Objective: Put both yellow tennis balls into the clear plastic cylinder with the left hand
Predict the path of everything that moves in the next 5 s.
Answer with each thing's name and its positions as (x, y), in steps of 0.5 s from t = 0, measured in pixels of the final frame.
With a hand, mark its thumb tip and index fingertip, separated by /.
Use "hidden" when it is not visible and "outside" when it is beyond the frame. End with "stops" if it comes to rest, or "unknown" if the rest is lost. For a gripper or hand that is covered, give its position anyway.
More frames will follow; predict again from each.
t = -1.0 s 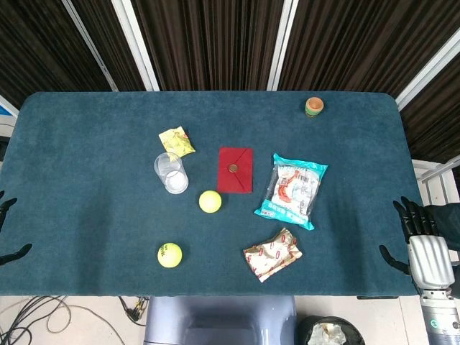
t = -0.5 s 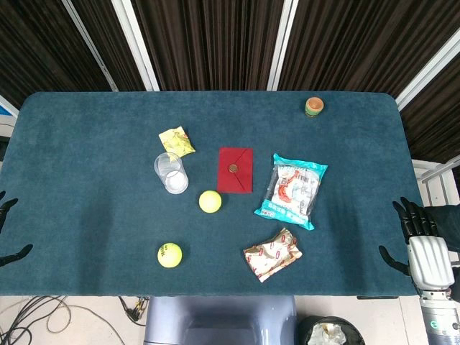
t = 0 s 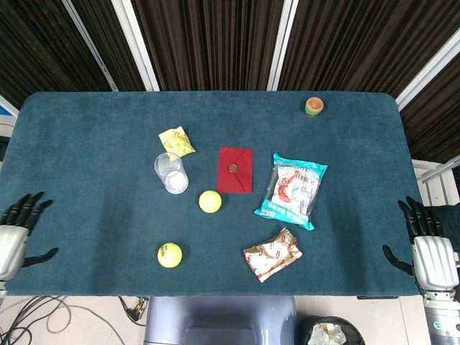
yellow tennis ball: (170, 255) (170, 255) (170, 255) (169, 255) (167, 253) (162, 226) (158, 179) (161, 162) (160, 165) (174, 179) (173, 180)
left robot hand: (57, 249)/(52, 201) (119, 264)/(137, 219) (155, 278)/(182, 240) (160, 276)/(187, 244) (163, 268)/(183, 244) (161, 239)/(176, 216) (159, 193)/(172, 167) (163, 175)/(175, 149) (164, 178)/(174, 149) (167, 175)/(178, 143) (176, 184)/(190, 149)
right robot hand: (384, 246)/(399, 201) (385, 245)/(401, 200) (388, 244)/(405, 200) (390, 243)/(410, 198) (390, 242)/(410, 198) (389, 243)/(408, 198) (386, 244)/(403, 200) (388, 243)/(406, 199) (390, 241)/(409, 198) stops

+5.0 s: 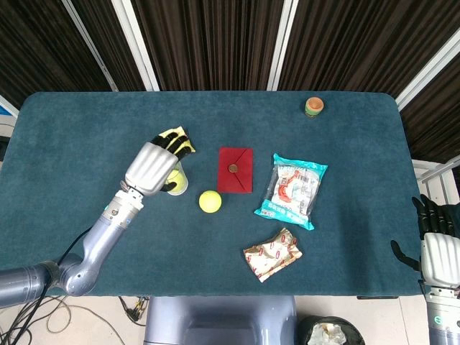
yellow tennis ball: (210, 201) (210, 201) (210, 201) (210, 201) (211, 201) (216, 195) (215, 175) (172, 160) (162, 163) (166, 167) (169, 173)
left robot hand: (176, 184)/(190, 149) (199, 211)/(218, 178) (201, 213)/(221, 182) (201, 216)/(220, 186) (207, 214)/(223, 189) (213, 208)/(227, 182) (215, 189)/(226, 160) (175, 174)/(183, 144) (164, 177)/(172, 148) (166, 182)/(175, 152) (164, 179)/(173, 145)

